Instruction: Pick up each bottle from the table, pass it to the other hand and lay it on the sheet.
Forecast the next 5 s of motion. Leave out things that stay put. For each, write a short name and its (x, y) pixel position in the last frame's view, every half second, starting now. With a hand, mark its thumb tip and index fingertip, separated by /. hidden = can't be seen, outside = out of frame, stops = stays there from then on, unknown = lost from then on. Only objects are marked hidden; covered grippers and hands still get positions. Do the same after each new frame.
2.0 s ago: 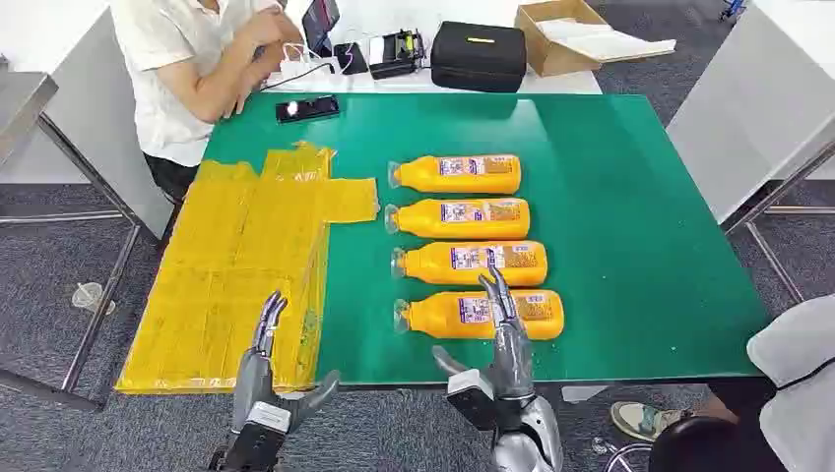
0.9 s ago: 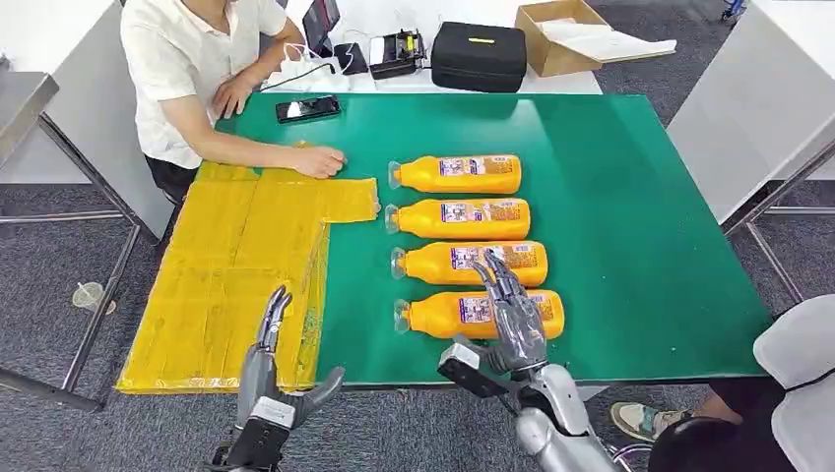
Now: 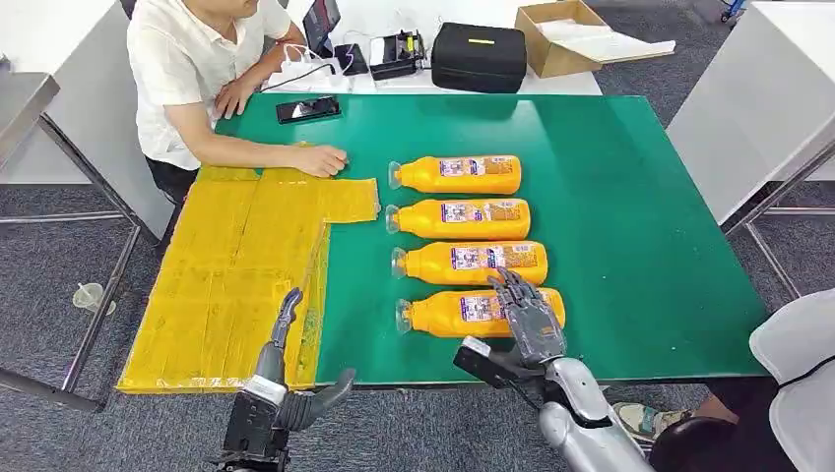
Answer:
orange detergent bottle: (485, 313) (485, 312) (485, 303) (484, 304) (472, 291) (459, 295) (428, 292) (371, 295) (343, 298) (303, 319) (286, 305)
left robot hand: (351, 372)/(298, 289) (354, 370)/(300, 289) (356, 369)/(303, 288) (357, 366)/(305, 284) (359, 359)/(304, 276) (345, 347)/(288, 276) (355, 361)/(310, 290) (366, 370)/(325, 300) (367, 366)/(325, 298) (348, 339)/(317, 272) (333, 325)/(294, 257)
right robot hand: (478, 343)/(491, 278) (487, 339)/(501, 272) (493, 330)/(504, 279) (493, 331)/(500, 280) (492, 321)/(501, 272) (481, 331)/(490, 280) (448, 332)/(460, 278) (398, 336)/(407, 277) (373, 341)/(382, 281) (344, 360)/(348, 293) (329, 351)/(331, 286)

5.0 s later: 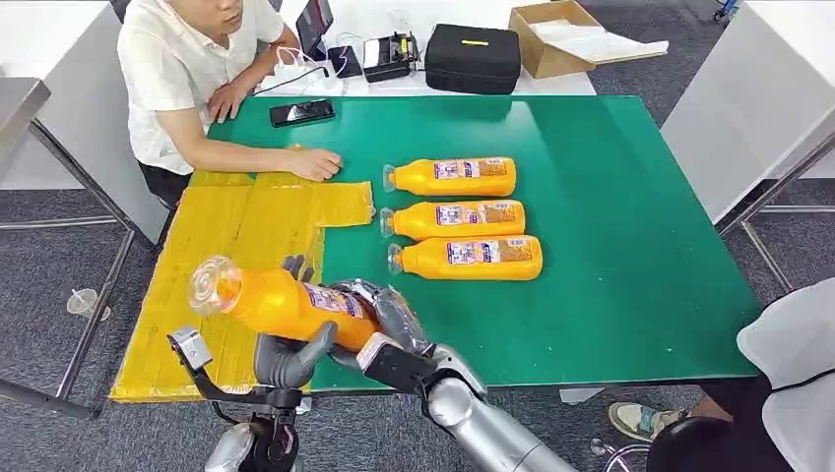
orange detergent bottle: (286, 305) (280, 300) (270, 303) (259, 307) (250, 312) (243, 299) (243, 285) (243, 283) (246, 288) (255, 299) (257, 299)
left robot hand: (333, 325)/(294, 257) (318, 312)/(280, 265) (299, 324)/(271, 270) (280, 336)/(261, 275) (266, 340)/(259, 279) (270, 322)/(262, 269) (275, 307)/(273, 257) (273, 305)/(272, 257) (281, 314)/(279, 259) (303, 338)/(307, 269) (332, 347)/(316, 267)
right robot hand: (329, 351)/(331, 286) (333, 373)/(339, 284) (365, 352)/(386, 272) (398, 332)/(433, 259) (414, 313)/(467, 246) (401, 311)/(458, 243) (397, 313)/(454, 243) (396, 312)/(453, 243) (400, 313)/(456, 243) (404, 319)/(453, 248) (415, 322)/(445, 251)
human hand (seated person's right) on the left: (333, 154)/(342, 160) (333, 154)/(342, 160) (333, 154)/(342, 160) (333, 154)/(342, 160) (333, 154)/(342, 160) (335, 155)/(344, 161) (336, 156)/(346, 163) (336, 158)/(345, 164) (335, 155)/(344, 162) (344, 168)/(351, 180) (397, 239)/(393, 270)
human hand (seated person's left) on the right: (213, 100)/(209, 121) (213, 100)/(209, 121) (213, 100)/(209, 121) (213, 100)/(209, 121) (213, 100)/(209, 121) (218, 102)/(214, 122) (221, 104)/(216, 125) (221, 105)/(217, 126) (219, 103)/(216, 123) (218, 98)/(214, 117) (228, 92)/(227, 110)
second person's hand: outside outside outside outside (757, 170)/(730, 181) (742, 176)/(717, 187) (747, 188)/(724, 202) (805, 135)/(781, 152) outside outside outside

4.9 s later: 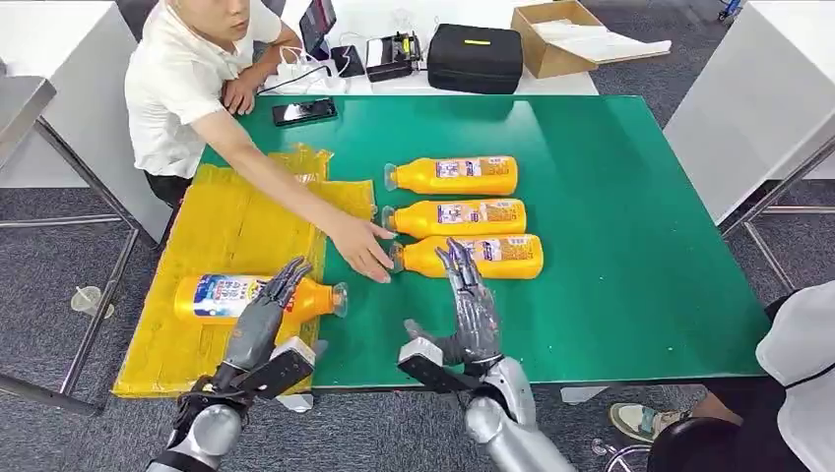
orange detergent bottle: (257, 299) (257, 299) (257, 299) (254, 272) (252, 214) (257, 170) (264, 166) stops
orange detergent bottle: (470, 258) (475, 274) (481, 282) (484, 282) (483, 279) (482, 273) (485, 262) (475, 256) (459, 270) (408, 289) (368, 295)
left robot hand: (325, 344)/(312, 265) (359, 359)/(332, 276) (381, 366)/(345, 283) (382, 364)/(347, 282) (383, 362)/(346, 281) (383, 359)/(347, 278) (393, 358)/(358, 276) (394, 347)/(355, 269) (383, 330)/(333, 262) (388, 323)/(336, 258) (395, 321)/(339, 261)
right robot hand: (408, 322)/(438, 250) (443, 321)/(473, 254) (468, 316)/(498, 252) (475, 307)/(506, 246) (478, 303)/(507, 244) (482, 295)/(507, 241) (495, 286)/(513, 243) (499, 291)/(509, 246) (480, 308)/(487, 258) (431, 334)/(434, 275) (388, 348)/(391, 284)
human hand (seated person's right) on the left: (395, 235)/(393, 266) (402, 254)/(396, 286) (384, 253)/(379, 278) (323, 229)/(318, 246) (278, 203)/(269, 225) (275, 157)/(268, 181) (284, 150)/(277, 173) (296, 111)/(298, 128) (333, 121)/(339, 131) (344, 123)/(350, 130) (344, 123)/(351, 129)

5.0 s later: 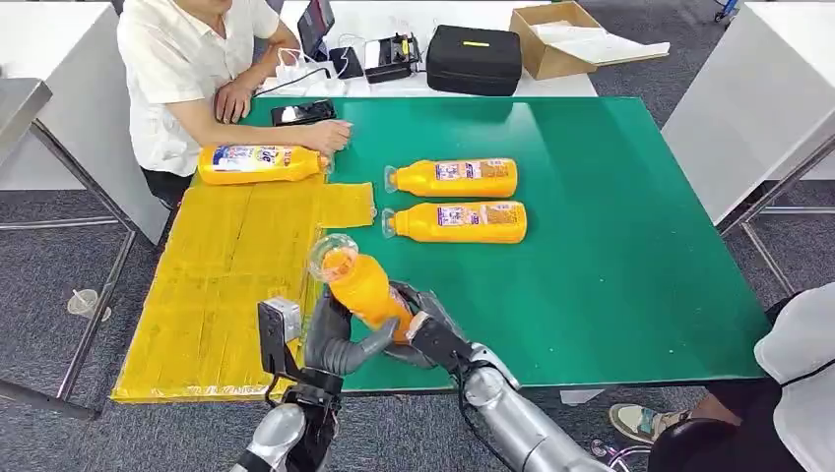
orange detergent bottle: (368, 295) (352, 287) (344, 283) (292, 291) (240, 299) (226, 302) (237, 300) (247, 299) (253, 300) stops
left robot hand: (395, 321)/(339, 261) (384, 305)/(325, 265) (376, 299)/(317, 265) (326, 302)/(262, 271) (277, 306)/(206, 278) (265, 311)/(207, 277) (277, 317)/(246, 272) (290, 324)/(285, 267) (296, 325)/(303, 264) (302, 331)/(309, 269) (322, 348)/(325, 276)
right robot hand: (388, 348)/(391, 284) (367, 344)/(380, 283) (357, 343)/(374, 284) (413, 328)/(440, 273) (469, 313)/(505, 263) (482, 303)/(526, 252) (465, 296)/(517, 242) (449, 289)/(508, 232) (441, 285)/(504, 227) (443, 287)/(504, 228) (459, 287)/(525, 232)
human hand (seated person's right) on the left: (344, 123)/(351, 129) (344, 123)/(351, 129) (344, 123)/(351, 129) (344, 123)/(351, 129) (344, 123)/(351, 129) (345, 123)/(352, 129) (347, 123)/(354, 130) (349, 124)/(356, 130) (350, 125)/(356, 131) (349, 123)/(355, 130) (336, 80)/(344, 88)

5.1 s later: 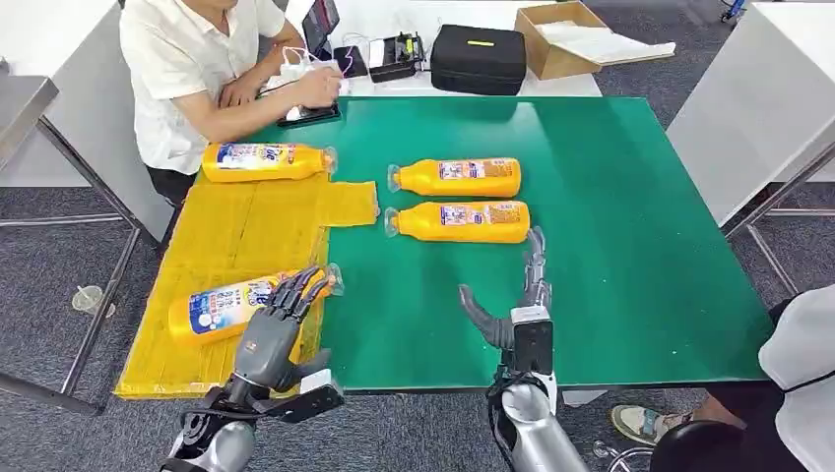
orange detergent bottle: (250, 305) (250, 308) (250, 308) (237, 280) (248, 208) (253, 195) stops
orange detergent bottle: (462, 223) (465, 224) (476, 272) (479, 282) (479, 279) (478, 274) (475, 264) (473, 255) (452, 256) (403, 273) (354, 290)
left robot hand: (326, 352)/(329, 278) (342, 340)/(303, 263) (347, 344)/(291, 273) (349, 345)/(291, 279) (355, 349)/(302, 283) (358, 349)/(306, 283) (364, 345)/(312, 279) (370, 340)/(318, 275) (373, 335)/(319, 272) (371, 327)/(315, 272) (370, 320)/(311, 272)
right robot hand: (463, 287)/(531, 233) (446, 292)/(511, 231) (465, 306)/(507, 239) (470, 307)/(506, 251) (476, 300)/(509, 244) (481, 296)/(509, 242) (487, 294)/(507, 243) (492, 292)/(505, 244) (477, 300)/(484, 252) (430, 322)/(433, 270) (383, 345)/(383, 287)
human hand (seated person's right) on the left: (333, 69)/(342, 78) (401, 210)/(401, 231) (402, 243)/(397, 268) (317, 251)/(308, 279) (304, 194)/(293, 220) (311, 172)/(305, 194) (322, 153)/(321, 169) (333, 133)/(337, 143) (340, 120)/(348, 127) (342, 118)/(350, 124) (344, 115)/(352, 121)

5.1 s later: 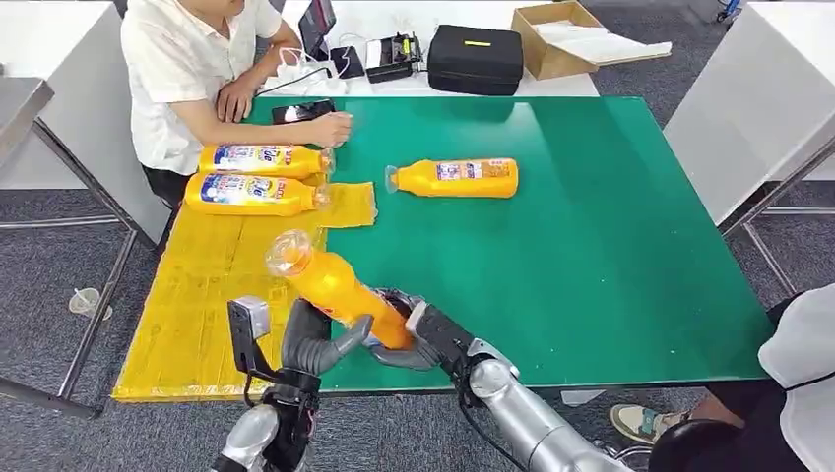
orange detergent bottle: (344, 293) (333, 290) (322, 287) (301, 289) (273, 296) (255, 316) (245, 311) (249, 304) (252, 291) stops
left robot hand: (369, 318)/(311, 272) (361, 309)/(302, 267) (352, 300)/(293, 262) (334, 299)/(273, 264) (311, 305)/(244, 271) (279, 346)/(261, 286) (269, 337)/(269, 282) (277, 329)/(276, 273) (290, 310)/(290, 256) (298, 316)/(300, 257) (313, 323)/(314, 258)
right robot hand: (373, 349)/(373, 291) (361, 351)/(364, 286) (349, 353)/(356, 282) (371, 335)/(394, 266) (416, 305)/(465, 243) (520, 267)/(590, 213) (540, 270)/(572, 207) (530, 268)/(568, 209) (489, 258)/(566, 213) (482, 263)/(564, 214) (480, 269)/(564, 218)
human hand (seated person's right) on the left: (344, 115)/(352, 120) (344, 114)/(352, 119) (344, 114)/(352, 119) (344, 113)/(352, 118) (344, 112)/(352, 117) (349, 111)/(358, 117) (387, 124)/(397, 136) (401, 170)/(397, 194) (404, 171)/(401, 194) (409, 171)/(402, 196) (416, 172)/(403, 198)

